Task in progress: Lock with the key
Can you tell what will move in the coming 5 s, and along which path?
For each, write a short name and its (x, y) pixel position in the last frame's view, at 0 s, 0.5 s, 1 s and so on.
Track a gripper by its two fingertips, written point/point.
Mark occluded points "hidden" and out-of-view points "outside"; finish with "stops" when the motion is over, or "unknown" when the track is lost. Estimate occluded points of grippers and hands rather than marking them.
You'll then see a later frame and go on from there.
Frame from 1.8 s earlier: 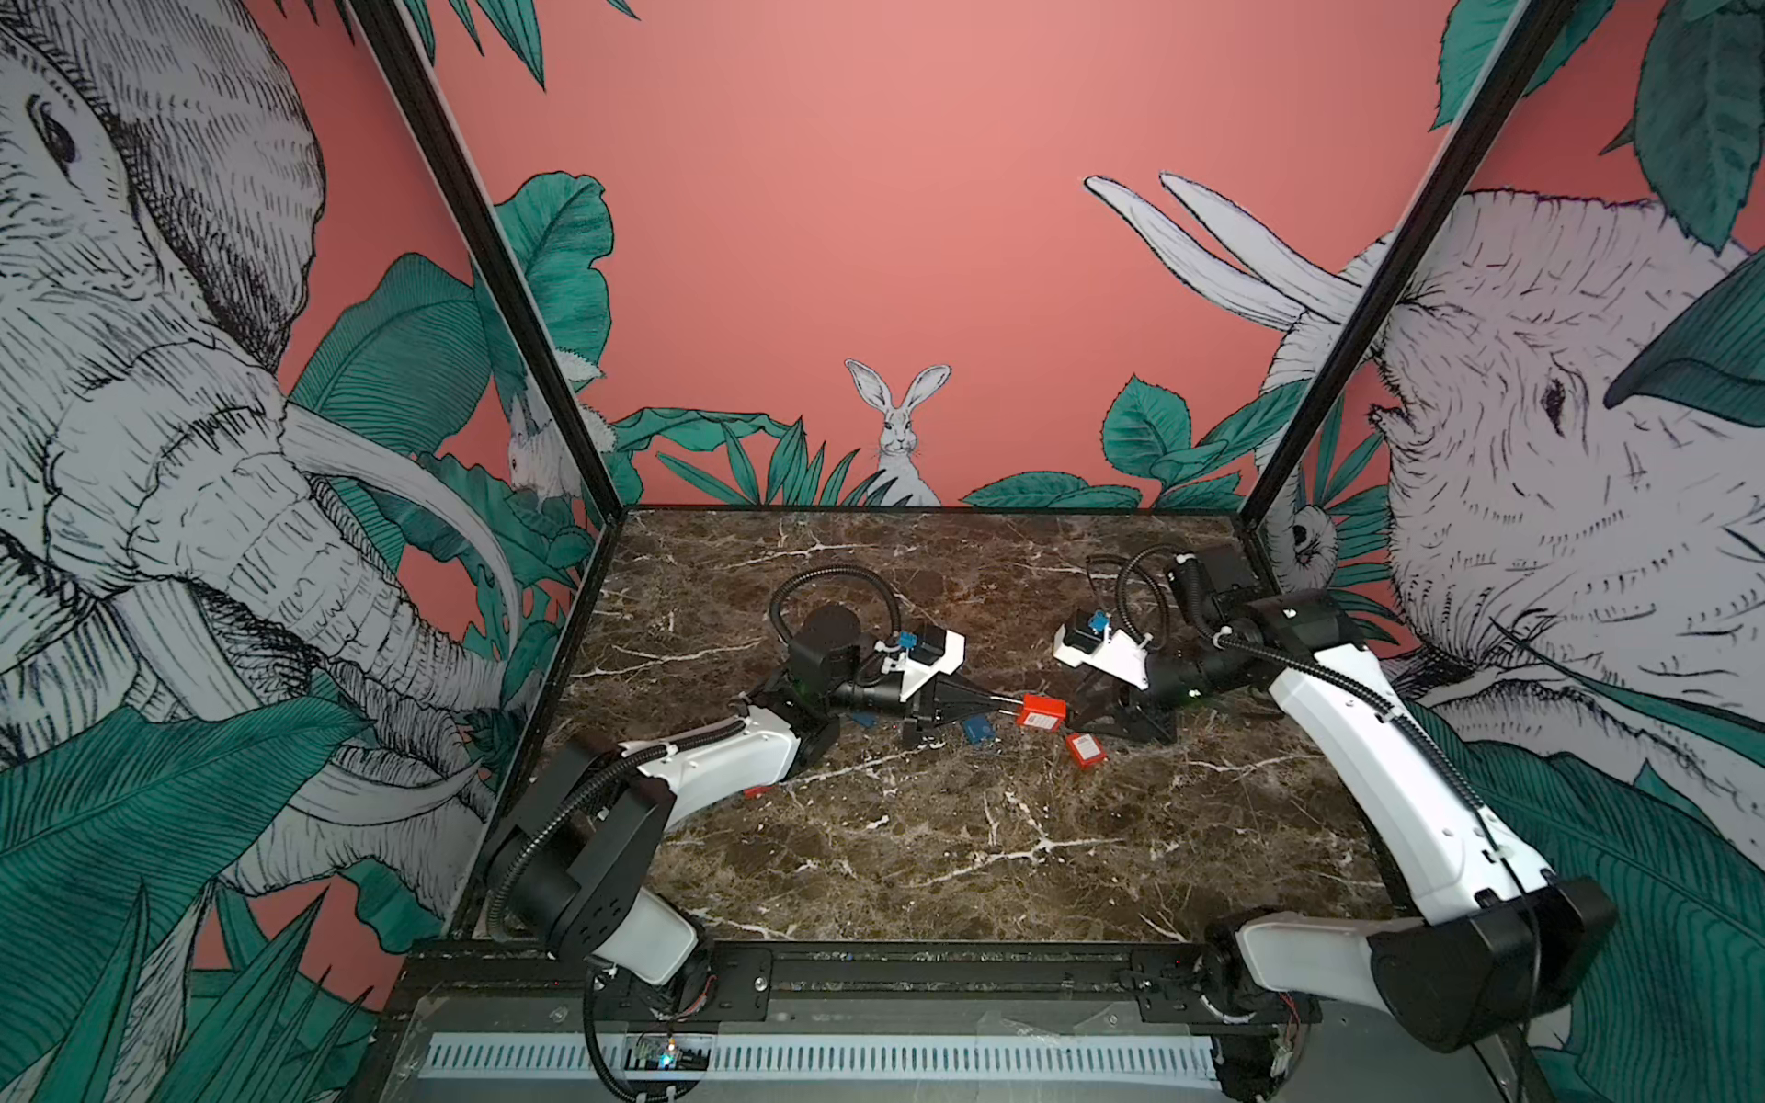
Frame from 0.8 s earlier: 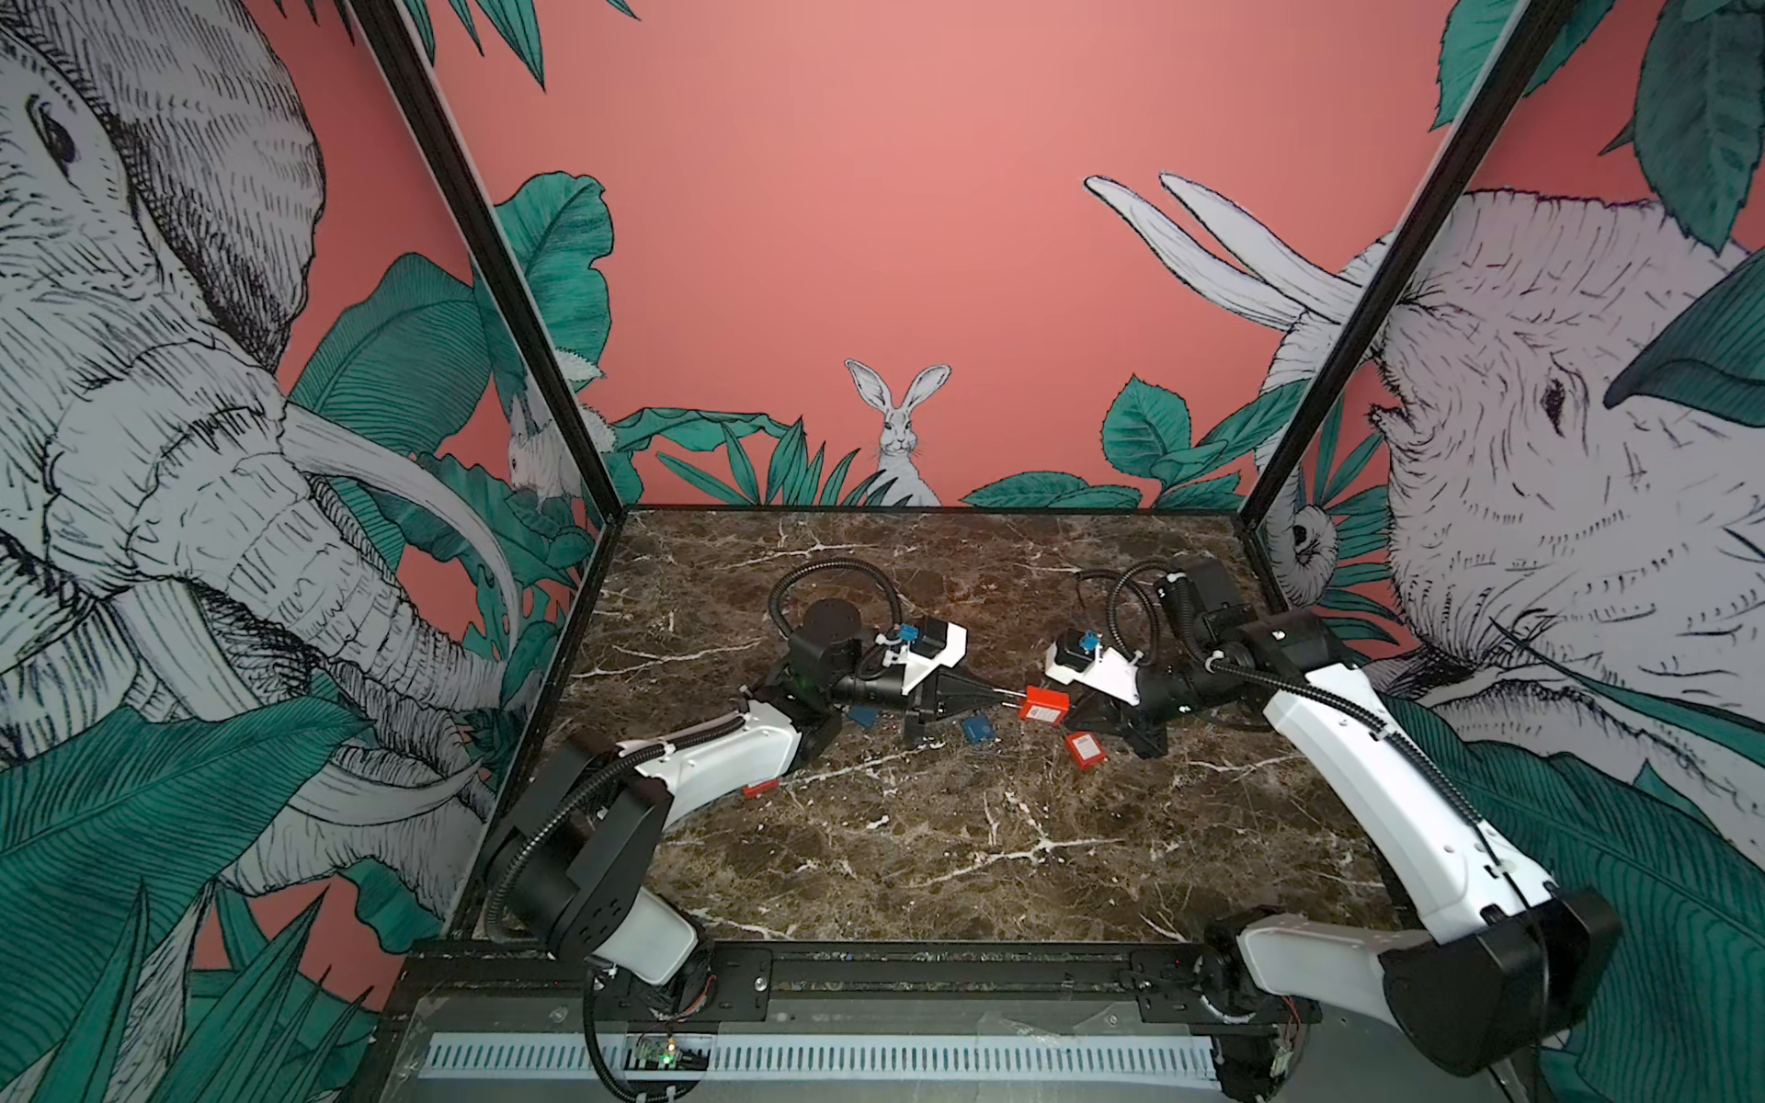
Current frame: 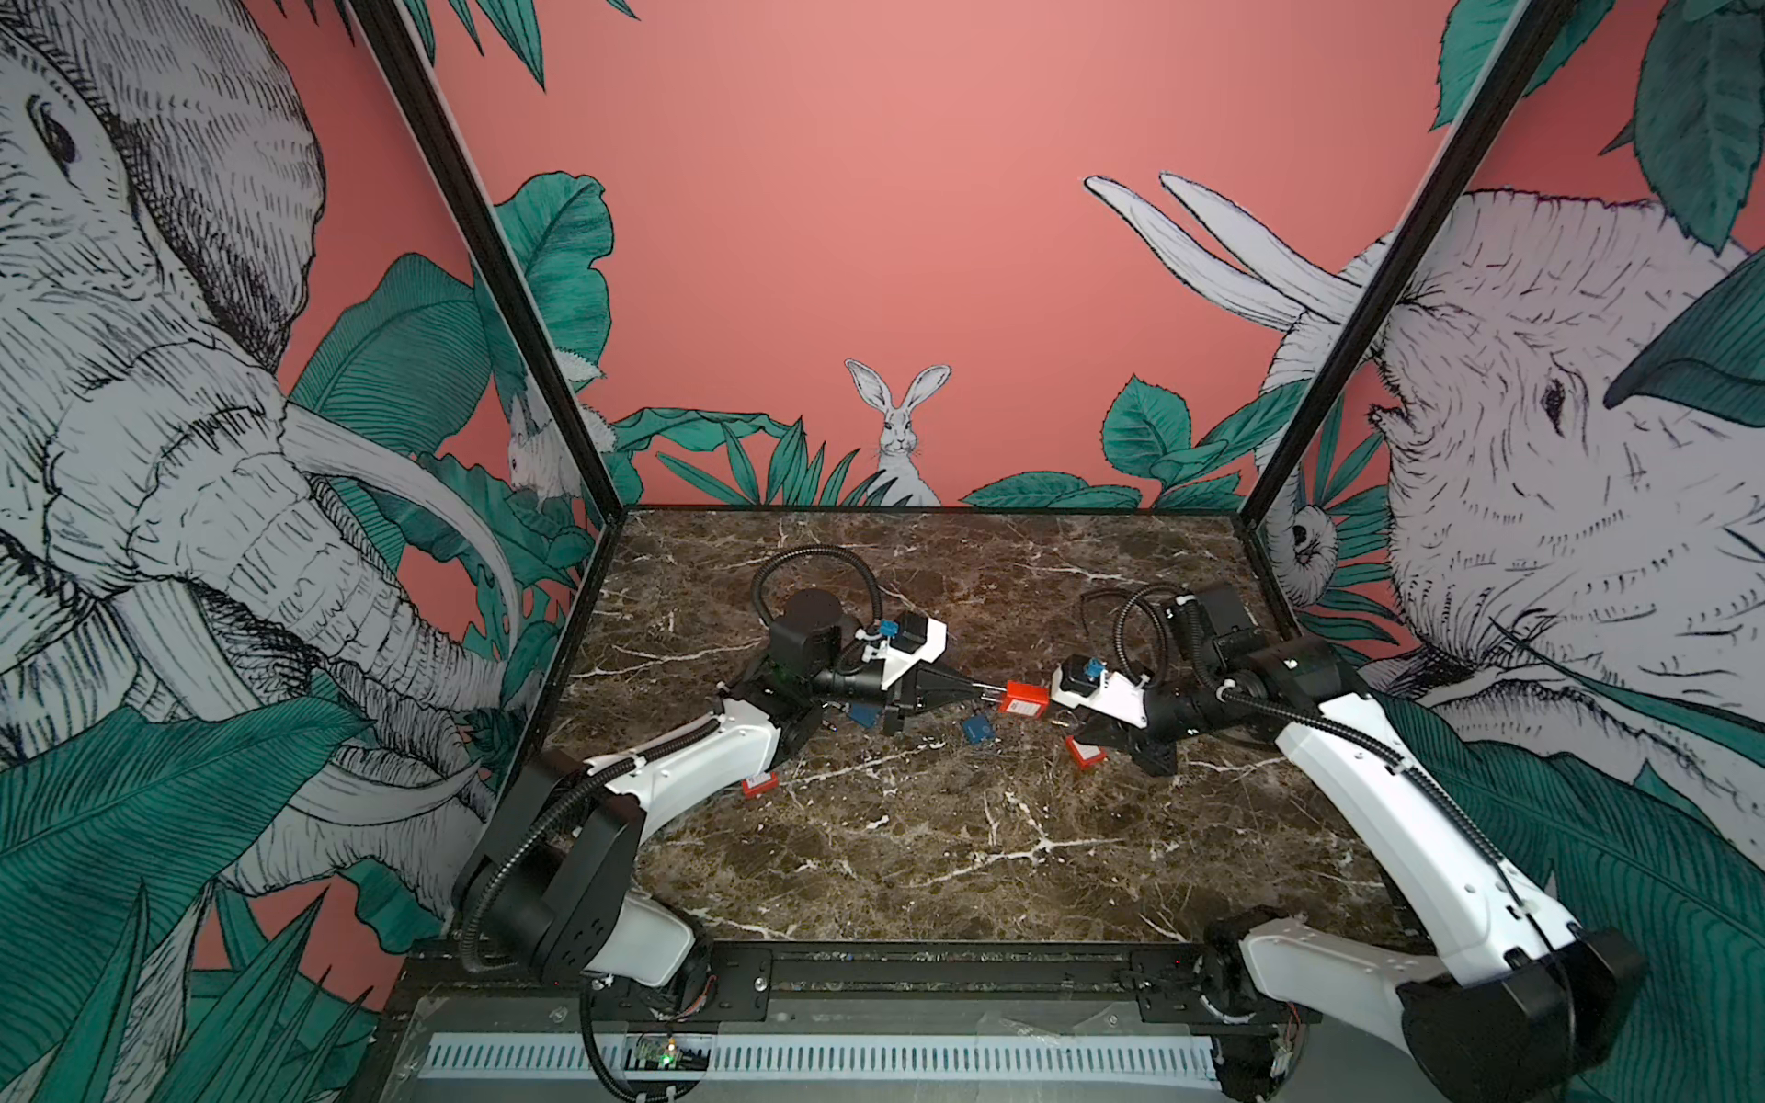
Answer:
red padlock: (1020, 700) (1026, 691) (1035, 733) (1033, 767) stops
left gripper: (985, 687)/(985, 695) (996, 671)/(994, 679) (1014, 704)/(1008, 711) (1020, 734)/(1012, 738) (1020, 735)/(1008, 738) (1029, 721)/(1012, 726) (1008, 673)/(993, 683) (958, 633)/(943, 644) (944, 643)/(927, 654) (940, 648)/(924, 659) (920, 638)/(905, 650)
right gripper: (1073, 725)/(1073, 736) (1134, 741)/(1140, 752) (1163, 761)/(1173, 772) (1158, 766)/(1168, 777) (1132, 764)/(1139, 775) (1105, 764)/(1110, 776) (1084, 761)/(1090, 774) (1060, 756)/(1069, 768) (1047, 756)/(1058, 767) (1047, 746)/(1059, 757) (1025, 730)/(1040, 741)

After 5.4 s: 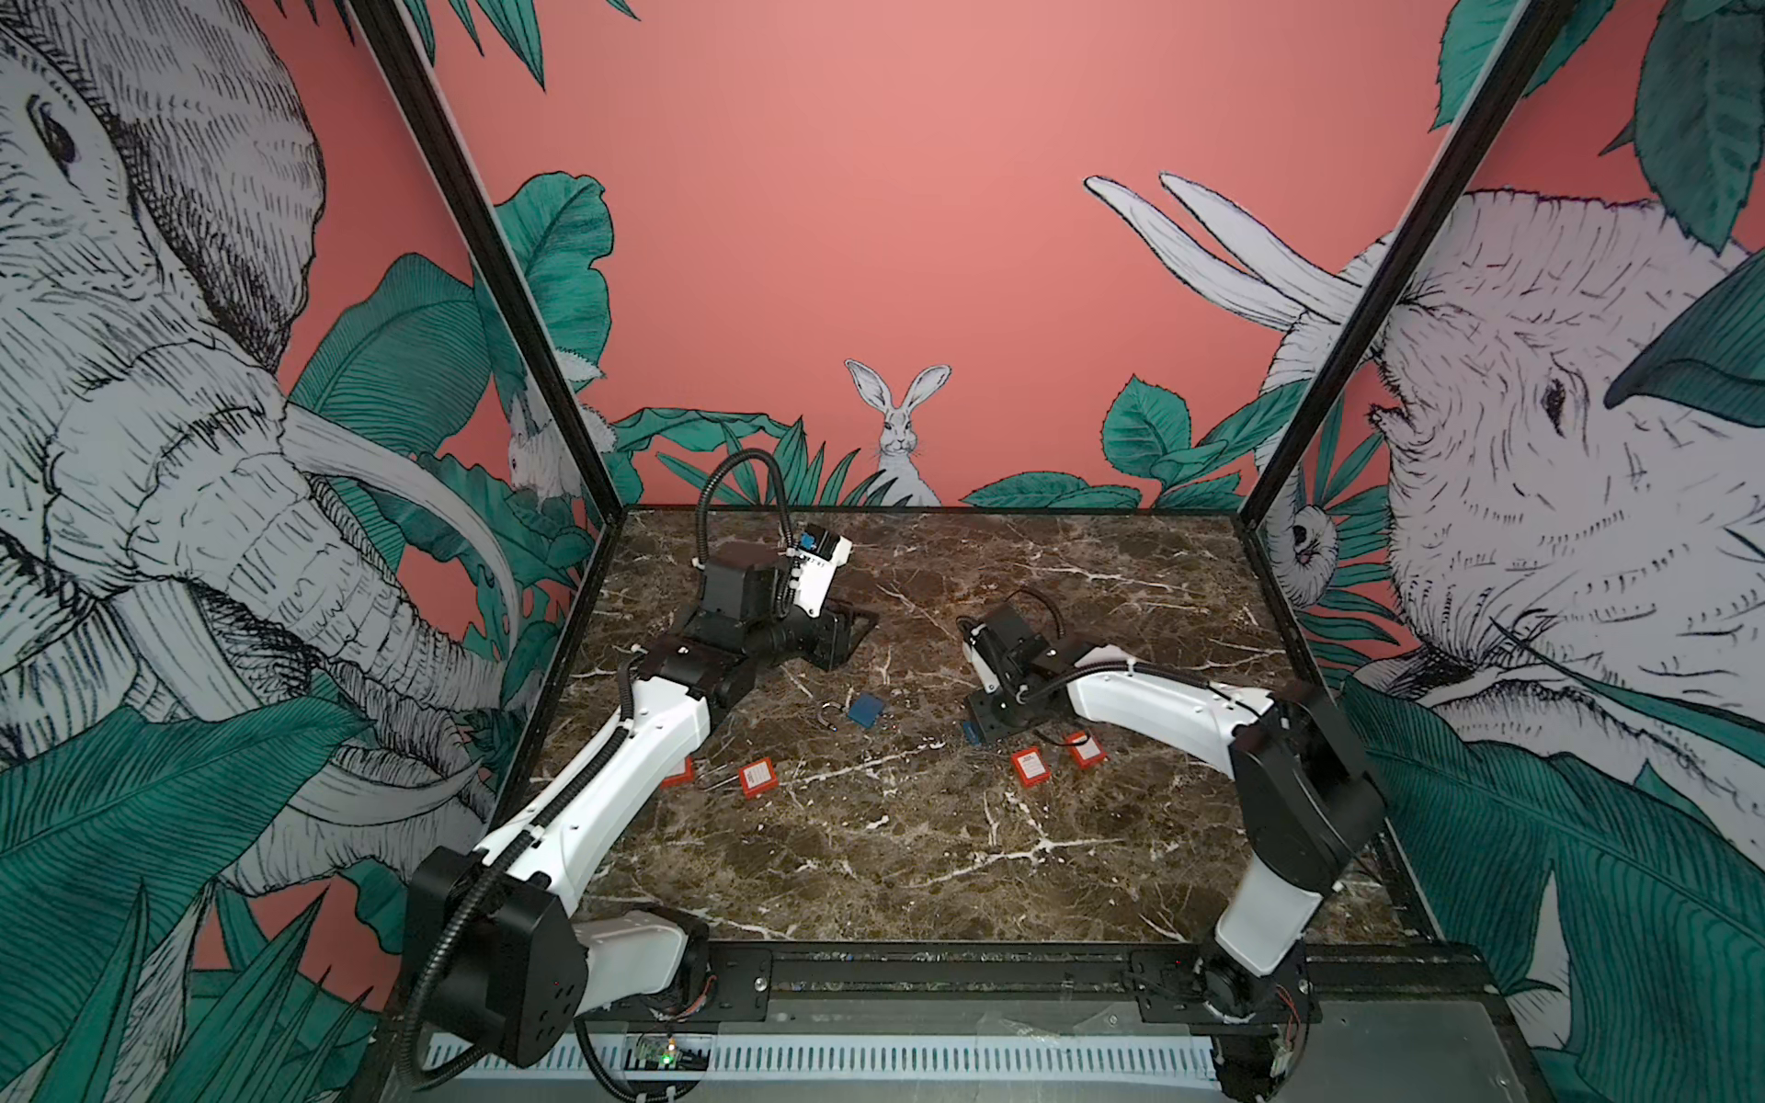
left gripper: (880, 618)/(866, 631) (877, 622)/(863, 634) (873, 627)/(859, 638) (874, 634)/(860, 648) (881, 649)/(868, 670) (903, 699)/(892, 710) (922, 722)/(914, 728) (940, 720)/(935, 731) (949, 711)/(943, 720) (949, 684)/(946, 695) (958, 688)/(956, 698)
right gripper: (974, 728)/(990, 739) (964, 734)/(981, 746) (959, 736)/(975, 747) (957, 732)/(974, 741) (958, 722)/(973, 734) (965, 720)/(970, 737) (954, 728)/(960, 745) (957, 733)/(962, 750) (962, 728)/(965, 747) (1007, 706)/(1009, 717) (1000, 706)/(1003, 717)

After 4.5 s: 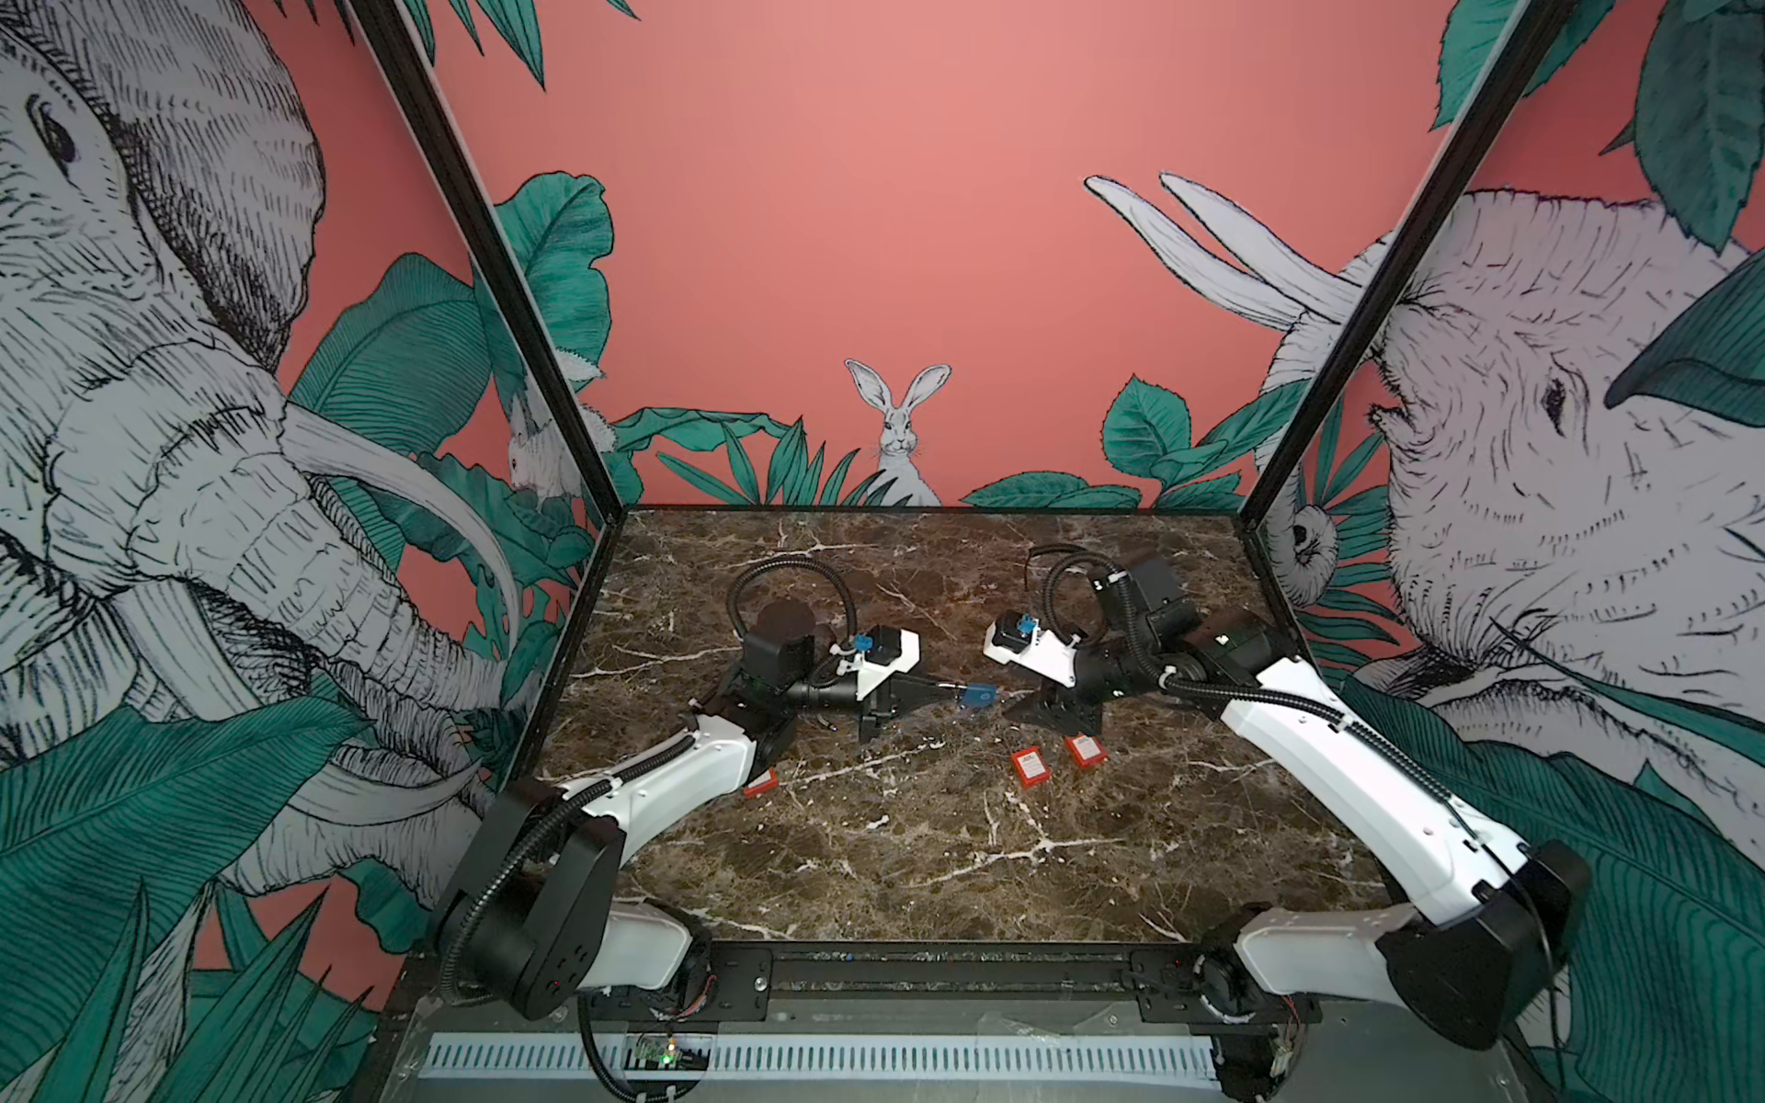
left gripper: (949, 684)/(946, 695) (958, 688)/(956, 698) (968, 692)/(965, 700) (970, 702)/(967, 711) (968, 709)/(965, 717) (968, 709)/(965, 718) (968, 711)/(965, 719) (968, 716)/(965, 724) (969, 711)/(966, 719) (970, 704)/(967, 712) (971, 696)/(968, 705)
right gripper: (1007, 706)/(1009, 717) (1000, 706)/(1003, 717) (993, 706)/(996, 717) (996, 715)/(998, 727) (995, 721)/(998, 732) (991, 726)/(994, 737) (988, 728)/(991, 739) (985, 735)/(988, 746) (995, 731)/(997, 742) (1008, 725)/(1009, 736) (1021, 718)/(1021, 729)

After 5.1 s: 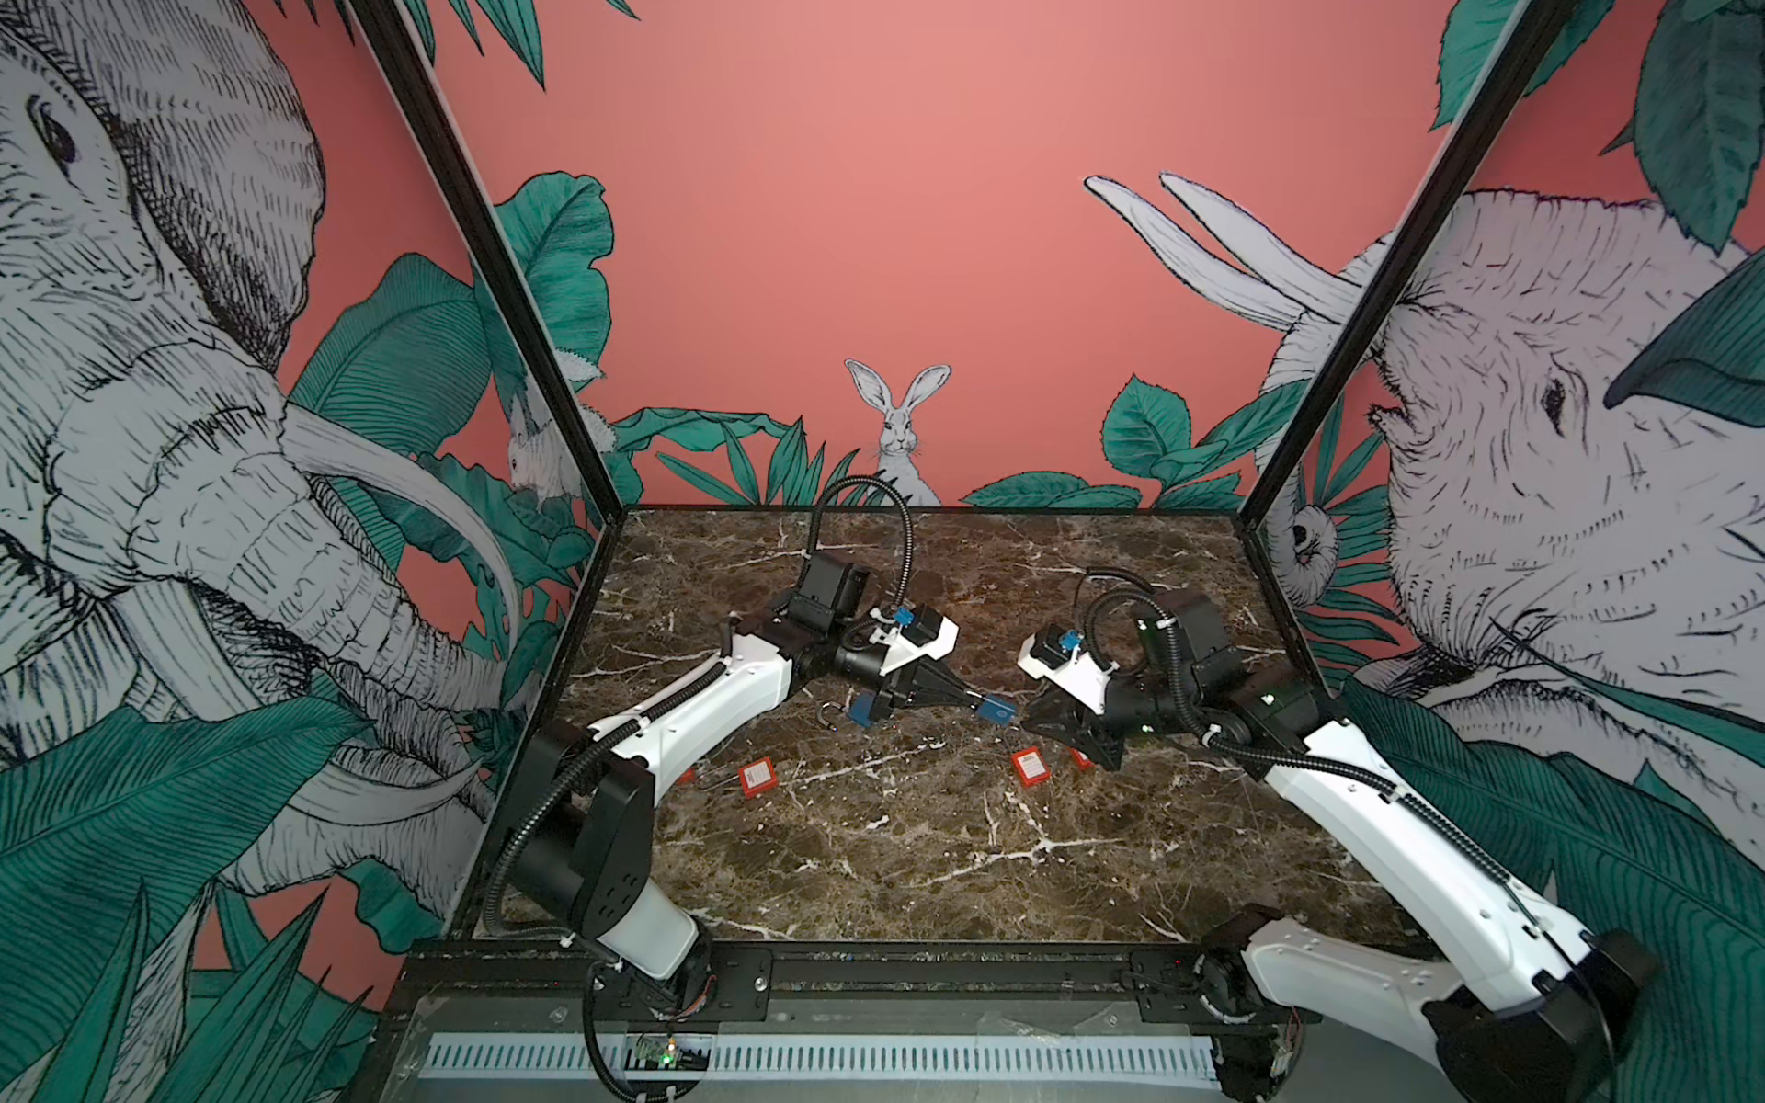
blue padlock: (993, 709) (996, 713) (998, 718) (988, 717) (972, 723) (964, 766) (963, 794) stops
left gripper: (971, 695)/(968, 703) (974, 699)/(971, 708) (976, 704)/(974, 712) (966, 702)/(963, 711) (952, 706)/(948, 713) (952, 745)/(945, 750) (955, 770)/(947, 773) (962, 770)/(954, 774) (969, 760)/(959, 765) (977, 743)/(963, 749) (959, 706)/(943, 716)
right gripper: (1023, 717)/(1023, 728) (1022, 718)/(1022, 730) (1020, 721)/(1020, 731) (1036, 735)/(1037, 745) (1060, 753)/(1063, 764) (1076, 755)/(1083, 768) (1085, 760)/(1095, 774) (1076, 771)/(1087, 785) (1060, 779)/(1072, 793) (1049, 781)/(1062, 797) (1028, 786)/(1042, 801)

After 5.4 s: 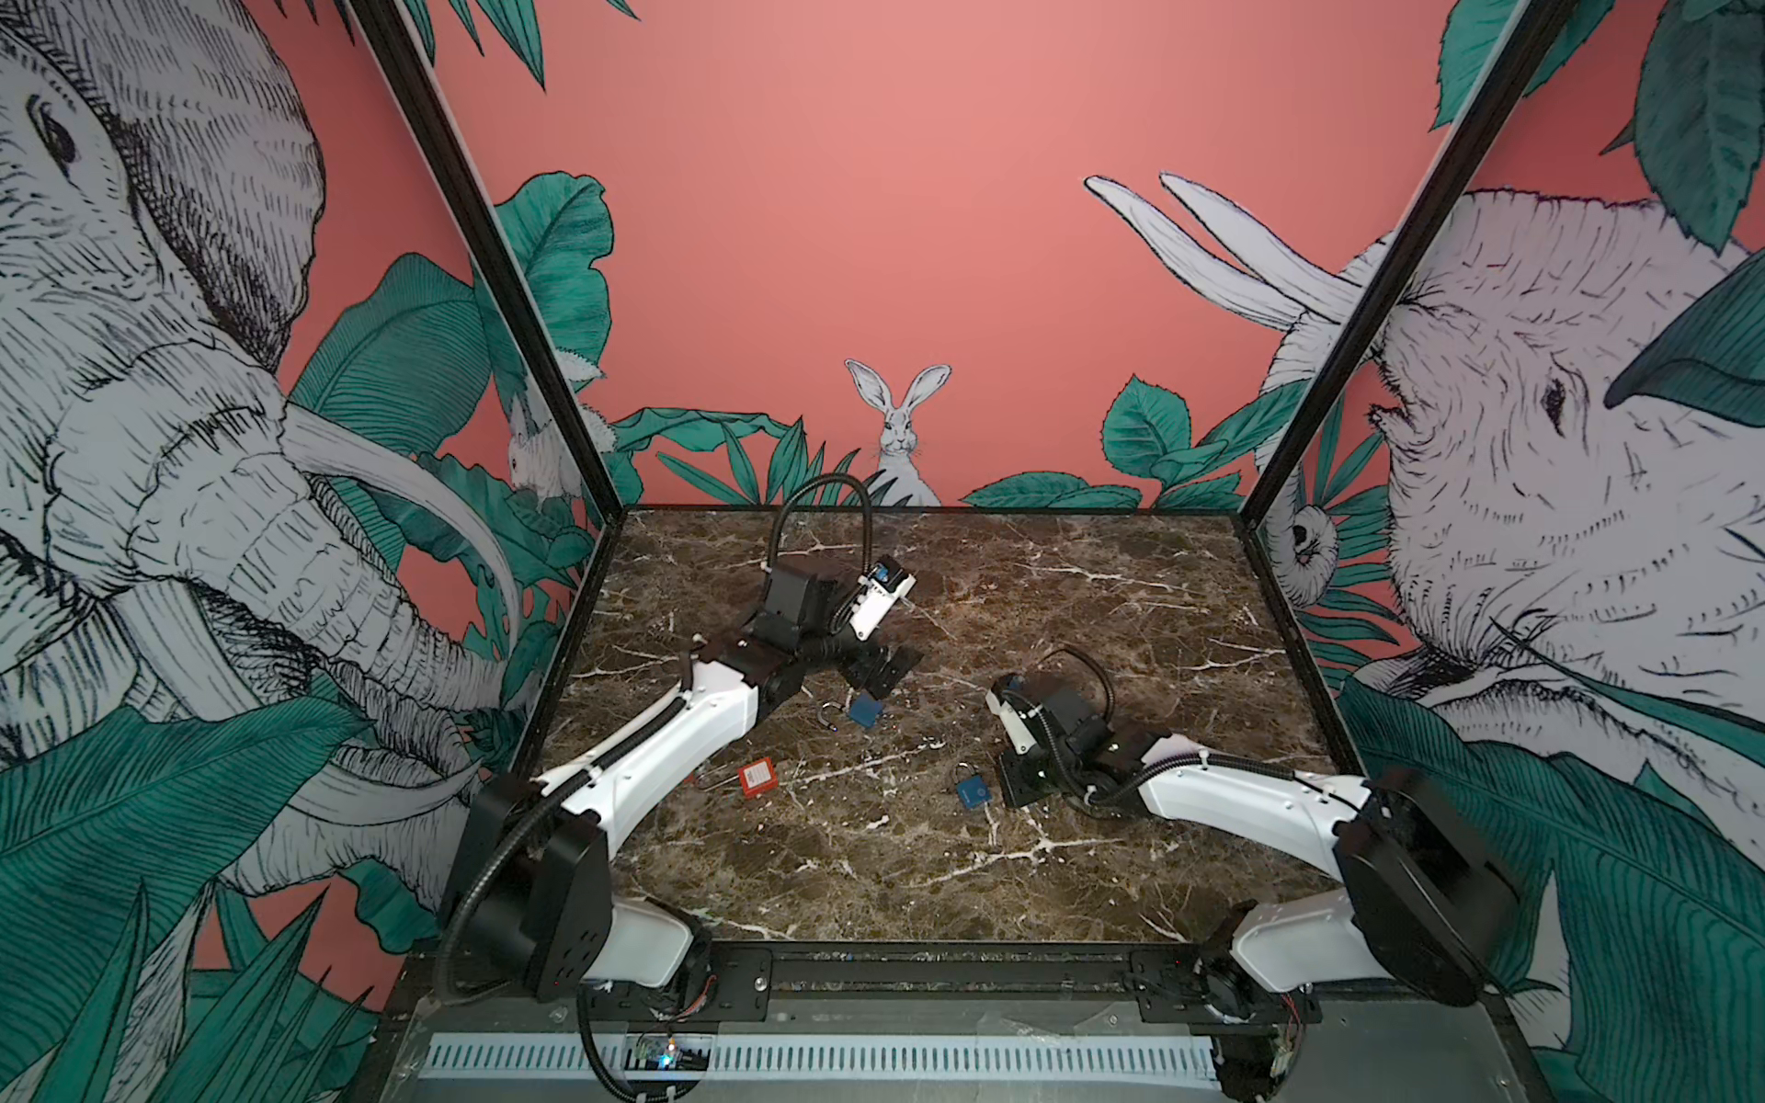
blue padlock: (863, 711) (863, 711) (863, 711) (863, 711) hidden hidden hidden hidden hidden (924, 706) (939, 707)
left gripper: (918, 656)/(902, 673) (880, 642)/(869, 656) (847, 612)/(838, 629) (805, 620)/(800, 636) (803, 631)/(794, 647) (805, 637)/(797, 654) (807, 638)/(799, 654) (809, 639)/(801, 655) (815, 643)/(807, 659) (850, 666)/(836, 677) (879, 711)/(867, 720)
right gripper: (1001, 791)/(1015, 802) (985, 791)/(998, 805) (957, 745)/(974, 761) (859, 708)/(875, 722) (847, 714)/(864, 727) (847, 720)/(863, 733) (851, 722)/(867, 735) (856, 724)/(871, 737) (867, 723)/(881, 737) (918, 710)/(929, 723) (939, 707)/(944, 723)

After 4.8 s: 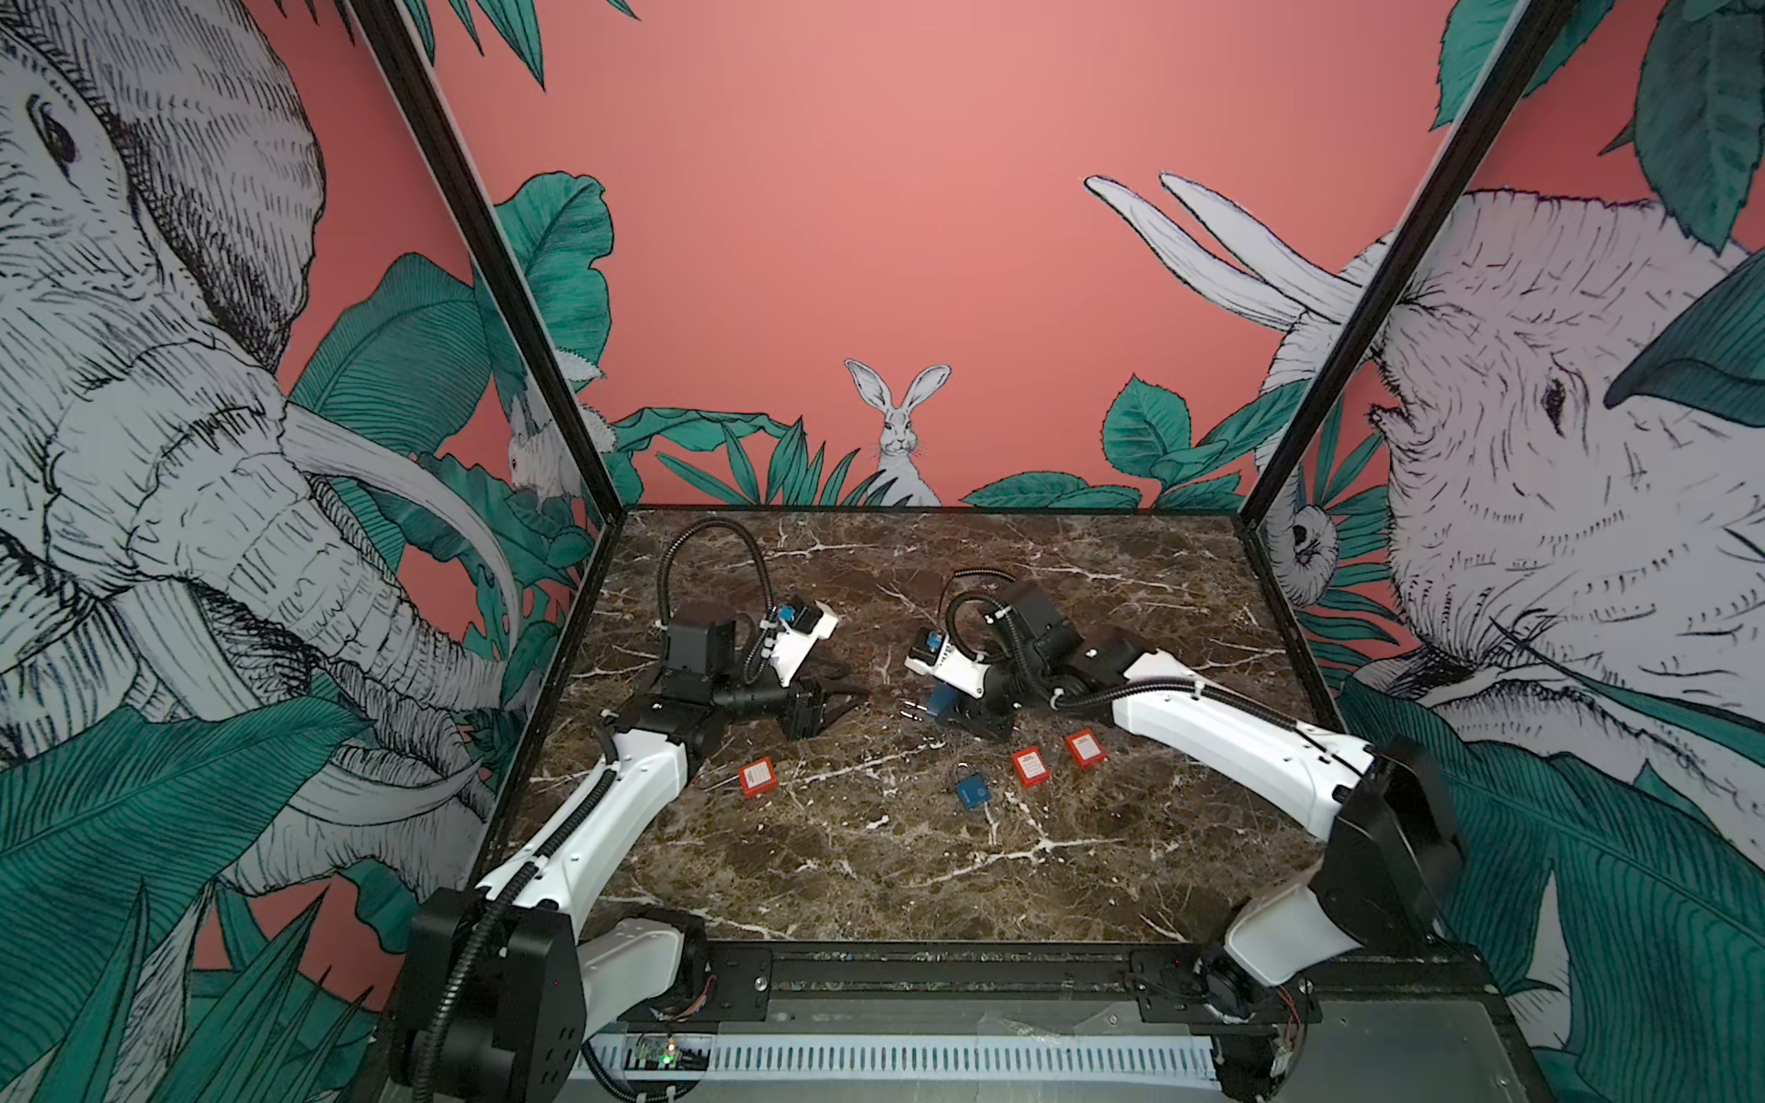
blue padlock: (938, 700) (940, 714) (941, 721) (943, 727) (950, 735) (956, 729) (962, 730) (968, 735) stops
left gripper: (869, 692)/(855, 700) (891, 733)/(880, 742) (898, 738)/(888, 747) (906, 734)/(898, 745) (917, 726)/(911, 737) (926, 716)/(922, 724) (932, 716)/(929, 724) (939, 720)/(936, 728) (943, 727)/(940, 736) stops
right gripper: (938, 700)/(943, 717) (940, 714)/(946, 731) (941, 721)/(946, 738) (945, 727)/(948, 744) (967, 735)/(970, 747) (968, 731)/(971, 745) (971, 732)/(974, 745) (975, 737)/(978, 750) stops

